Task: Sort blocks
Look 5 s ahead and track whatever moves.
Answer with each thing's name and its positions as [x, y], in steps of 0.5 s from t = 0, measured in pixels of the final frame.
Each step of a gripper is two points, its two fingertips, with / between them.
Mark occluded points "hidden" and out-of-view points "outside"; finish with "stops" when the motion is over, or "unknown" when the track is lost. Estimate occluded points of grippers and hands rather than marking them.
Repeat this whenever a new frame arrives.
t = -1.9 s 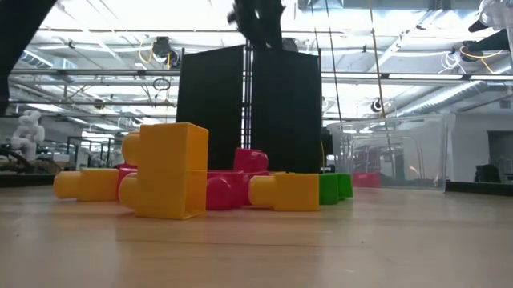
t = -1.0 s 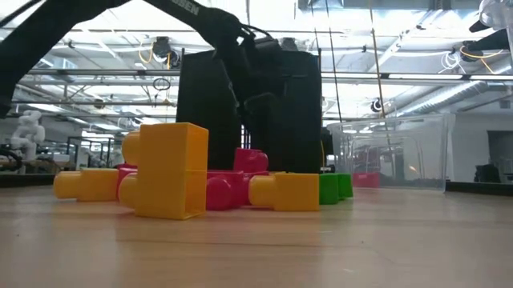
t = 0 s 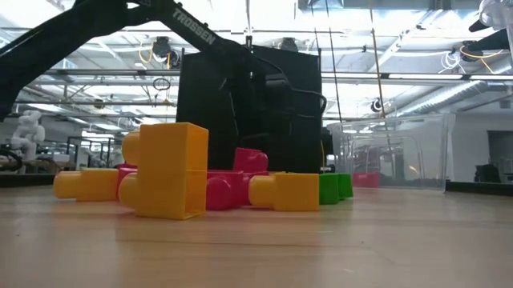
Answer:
robot's left gripper: [261, 182]/[262, 183] [271, 162]/[272, 163] [340, 18]/[343, 13] outside outside outside outside [248, 51]/[261, 53] [249, 114]/[248, 116] [222, 126]/[228, 126] [206, 150]/[206, 154]

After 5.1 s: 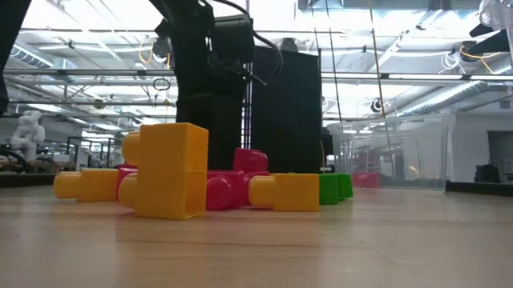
small yellow block: hidden hidden [213, 181] [214, 180] [215, 178] hidden hidden hidden hidden hidden [230, 180]
robot's left gripper: [207, 153]/[207, 158] [203, 171]/[196, 178] [211, 175]/[204, 183] [207, 182]/[204, 189] [217, 166]/[216, 171] [227, 149]/[227, 152] [214, 142]/[210, 144] [218, 146]/[204, 149] [216, 173]/[201, 178] [212, 191]/[201, 194] [210, 186]/[208, 187]

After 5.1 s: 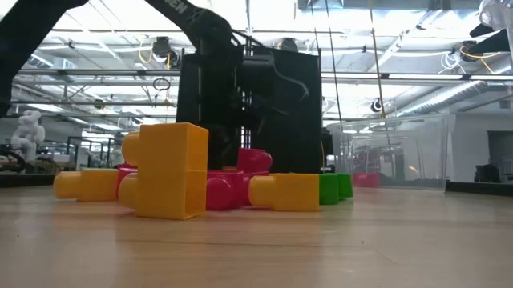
small yellow block: [230, 180] [260, 133] [322, 46] hidden hidden hidden hidden hidden hidden hidden hidden
robot's left gripper: [218, 180]/[217, 181] [242, 155]/[241, 156] [308, 60]/[309, 59] outside outside outside outside [292, 4]/outside [278, 124]/[295, 124] [261, 153]/[275, 158] [259, 156]/[275, 160]

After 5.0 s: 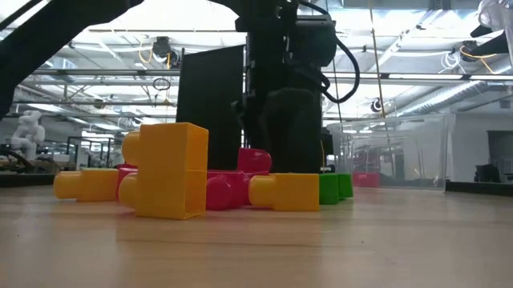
robot's left gripper: [259, 156]/[275, 160] [254, 156]/[277, 161] [250, 180]/[274, 188] [257, 185]/[277, 190] [261, 191]/[272, 193] [271, 167]/[278, 167] [346, 75]/[354, 69] outside outside outside outside

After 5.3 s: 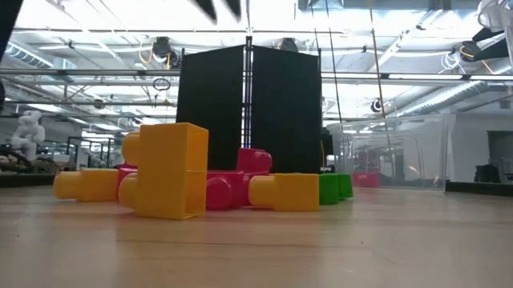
robot's left gripper: [214, 22]/[231, 18] [148, 103]/[163, 109] [101, 116]/[120, 119] [90, 148]/[108, 150] [97, 153]/[121, 151] [102, 152]/[121, 152] [104, 152]/[123, 152] [84, 150]/[109, 155] [84, 166]/[105, 176] [84, 176]/[104, 185] [109, 166]/[125, 167]

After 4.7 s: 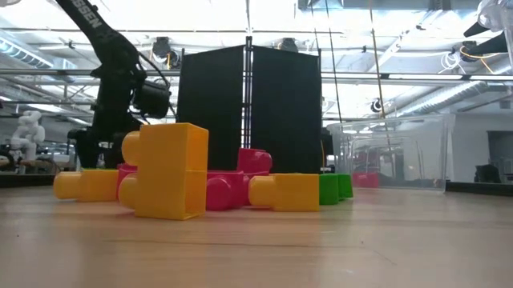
robot's left gripper: [89, 180]/[108, 184] [125, 150]/[138, 150] [130, 134]/[128, 136] [126, 137]/[121, 138] [124, 136]/[150, 135] [120, 142]/[151, 143] [109, 152]/[143, 152] [107, 159]/[135, 155] [111, 171]/[136, 163] [109, 180]/[130, 175] [124, 181]/[132, 180]

